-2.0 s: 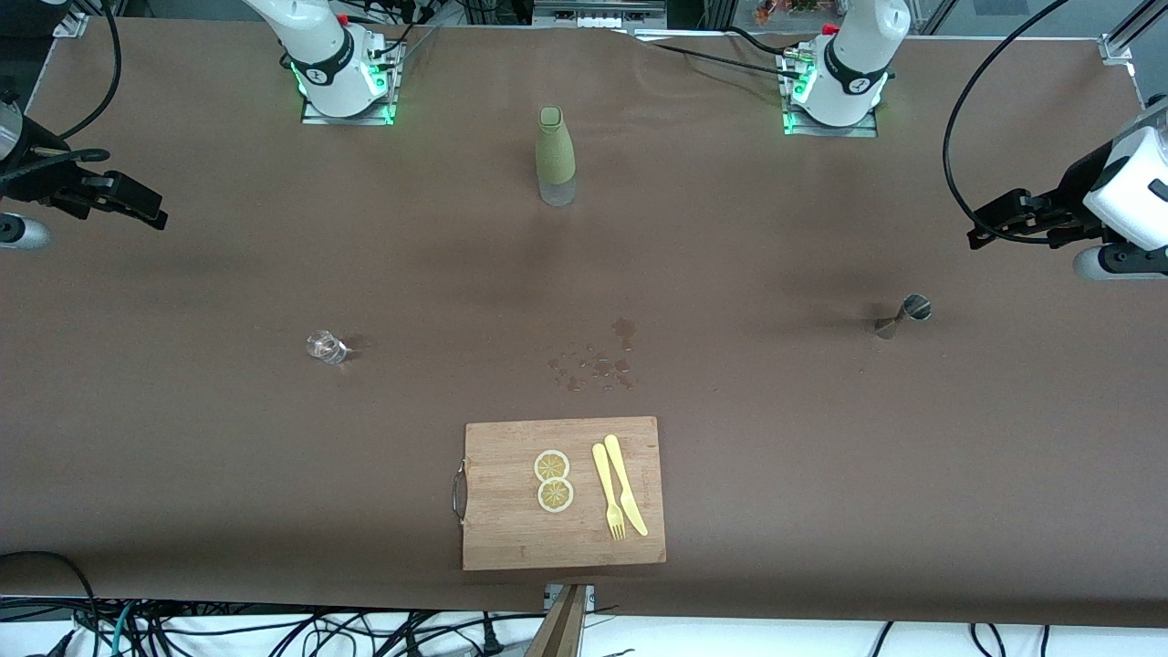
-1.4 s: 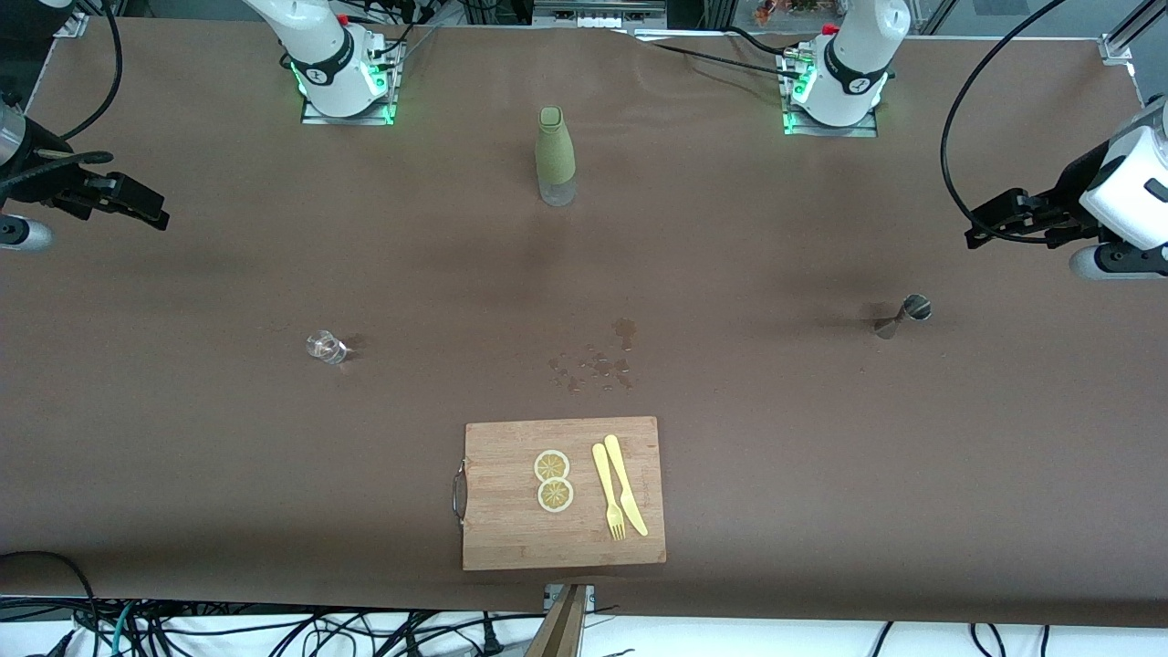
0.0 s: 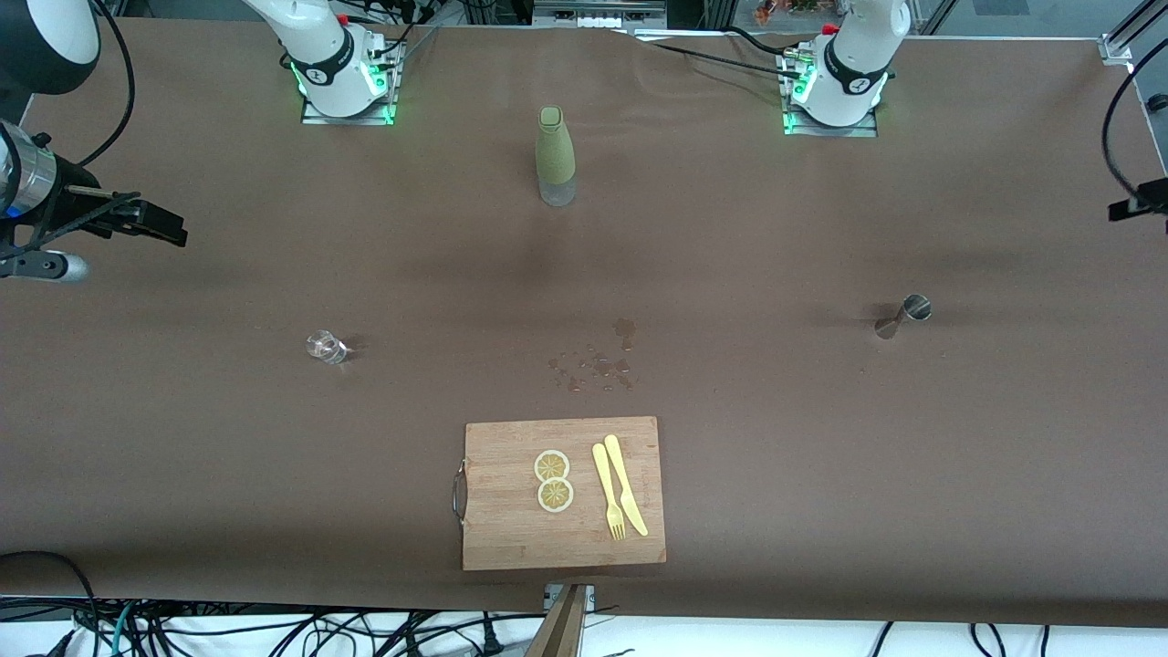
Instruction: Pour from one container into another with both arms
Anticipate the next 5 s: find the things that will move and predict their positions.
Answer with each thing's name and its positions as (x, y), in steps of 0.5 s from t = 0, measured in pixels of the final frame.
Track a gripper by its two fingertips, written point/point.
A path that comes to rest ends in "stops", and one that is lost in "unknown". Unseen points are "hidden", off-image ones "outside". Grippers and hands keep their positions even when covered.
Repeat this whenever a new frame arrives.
small clear glass cup: (327, 347) (327, 347) (327, 347) (327, 347) (327, 347) (327, 347) (327, 347) (333, 342) (340, 336) (351, 330) (438, 333)
metal jigger: (903, 318) (903, 318) (903, 318) (903, 318) (903, 318) (903, 318) (903, 318) (904, 318) (905, 318) (903, 318) (854, 338)
robot's left gripper: (1109, 215)/(1164, 227) (1125, 178)/(1139, 213) (1056, 227)/(1055, 276) (998, 263)/(1004, 313) (941, 287)/(947, 334) (908, 292)/(910, 338) (896, 296)/(897, 343) (893, 300)/(894, 340) (891, 312)/(891, 326) (891, 314)/(892, 325) (850, 332)/(849, 342)
robot's right gripper: (112, 232)/(180, 240) (145, 266)/(199, 239) (165, 309)/(194, 259) (216, 357)/(227, 304) (271, 374)/(277, 324) (314, 371)/(319, 324) (334, 369)/(339, 323) (346, 364)/(349, 324) (357, 342)/(357, 335) (383, 329)/(382, 322) (476, 326)/(474, 320)

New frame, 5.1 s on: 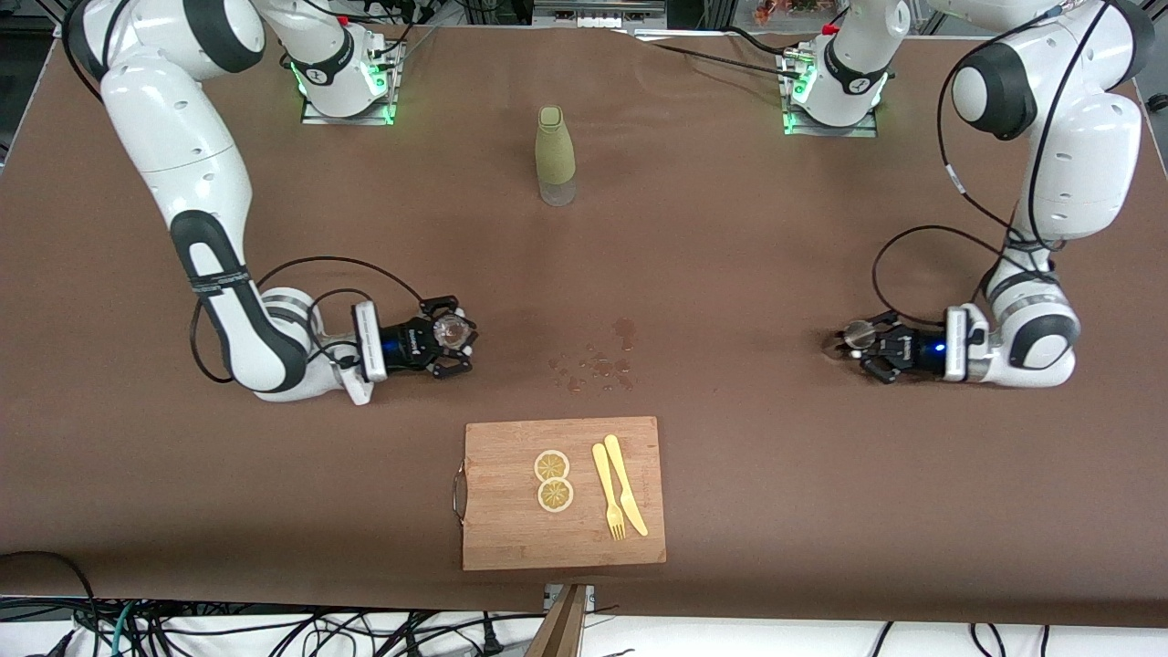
small clear glass cup: (451, 334) (521, 348) (560, 349) (599, 349) (612, 345) (614, 341) (614, 339) (615, 338) (618, 339) stops
metal jigger: (847, 341) (773, 366) (716, 361) (658, 356) (640, 353) stops
robot's left gripper: (835, 337)/(834, 348) (762, 361)/(762, 372) (697, 366)/(697, 378) (638, 350)/(638, 362) (632, 349)/(632, 360) stops
robot's right gripper: (488, 330)/(486, 323) (553, 351)/(553, 344) (606, 367)/(607, 359) (636, 358)/(637, 351) (629, 354)/(630, 347) stops

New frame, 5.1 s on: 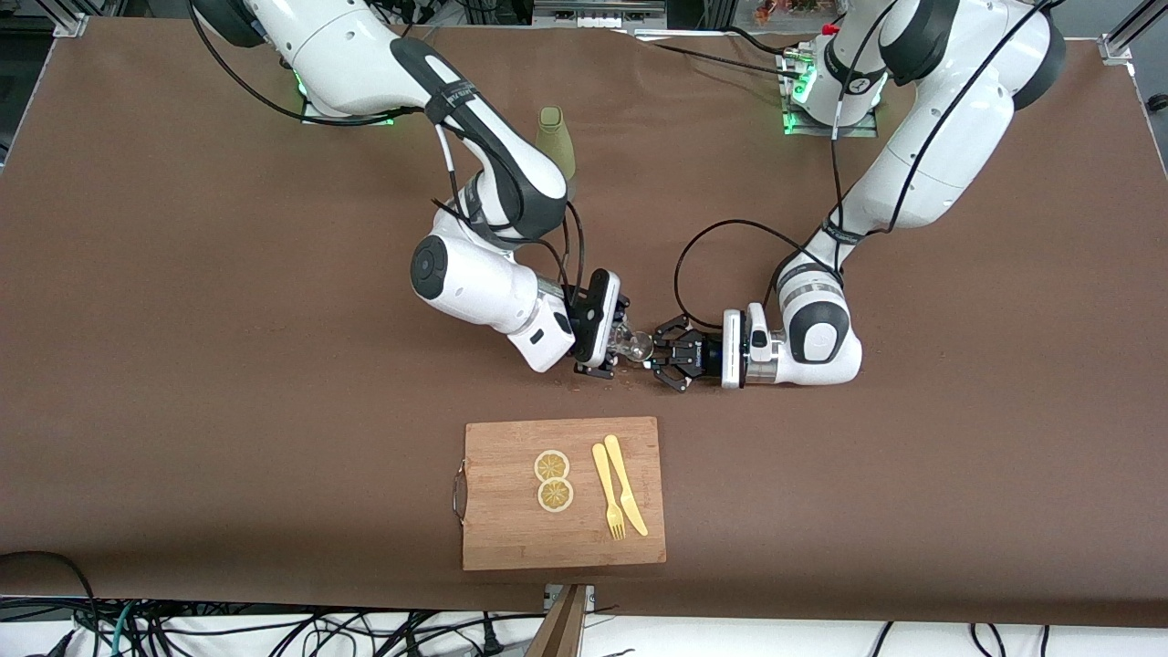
small clear glass cup: (624, 343) (628, 338) (598, 339) (566, 339) (470, 340) (373, 341) (325, 341) stops
metal jigger: (639, 352) (639, 352) (672, 360) (707, 368) (783, 352) (859, 335) (894, 326) stops
robot's left gripper: (628, 347)/(628, 358) (629, 348)/(629, 359) (632, 350)/(632, 361) (700, 368)/(701, 379) (819, 356)/(820, 366) (884, 337)/(887, 348) (880, 323)/(882, 333) (880, 321)/(882, 333) (910, 309)/(917, 350) (993, 296)/(995, 342) (1042, 300)/(1052, 336)
robot's right gripper: (628, 350)/(630, 342) (646, 342)/(647, 335) (645, 347)/(646, 339) (592, 345)/(591, 337) (458, 360)/(457, 353) (369, 348)/(368, 341) (358, 344)/(358, 338) (352, 343)/(353, 336) (329, 357)/(331, 320) (283, 351)/(285, 305) (223, 348)/(228, 300)

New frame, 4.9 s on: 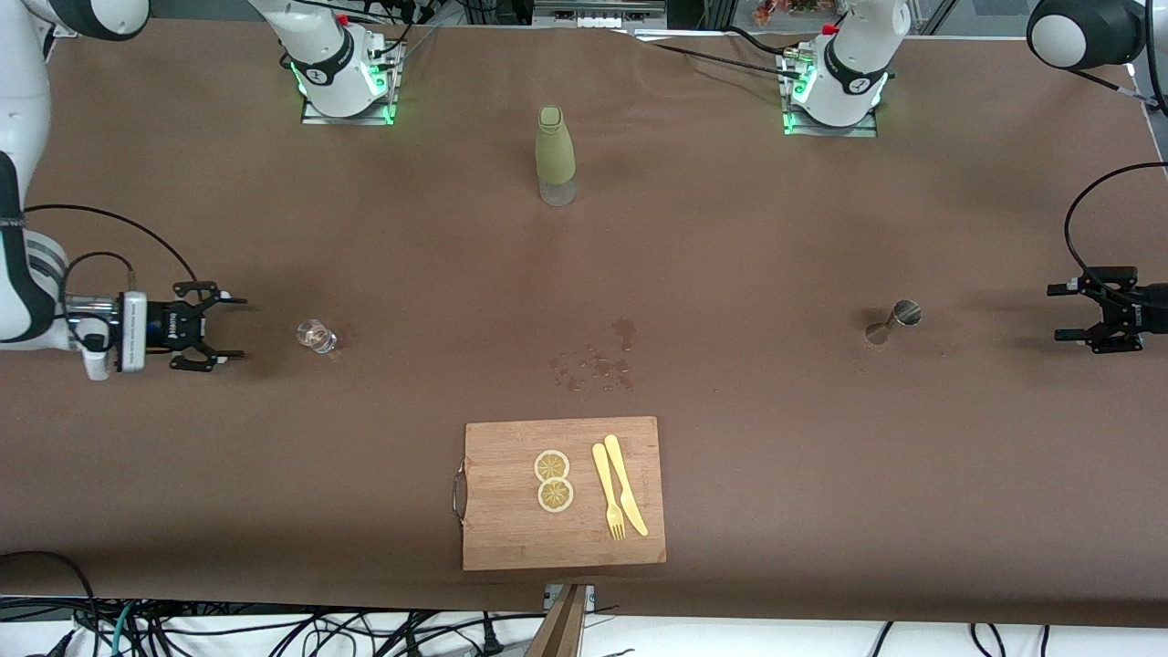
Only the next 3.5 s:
robot's left gripper: (1046, 293)/(1053, 334) (1026, 309)/(1047, 336) (1026, 306)/(1078, 336) (1098, 299)/outside (1017, 294)/(1090, 303) (1002, 269)/(1073, 267) (1002, 267)/(1073, 262) (992, 268)/(1064, 263)
robot's right gripper: (244, 351)/(247, 303) (181, 335)/(193, 287) (129, 286)/(161, 247) (95, 239)/(150, 219) (106, 217)/(174, 215) (86, 226)/(158, 226) stops

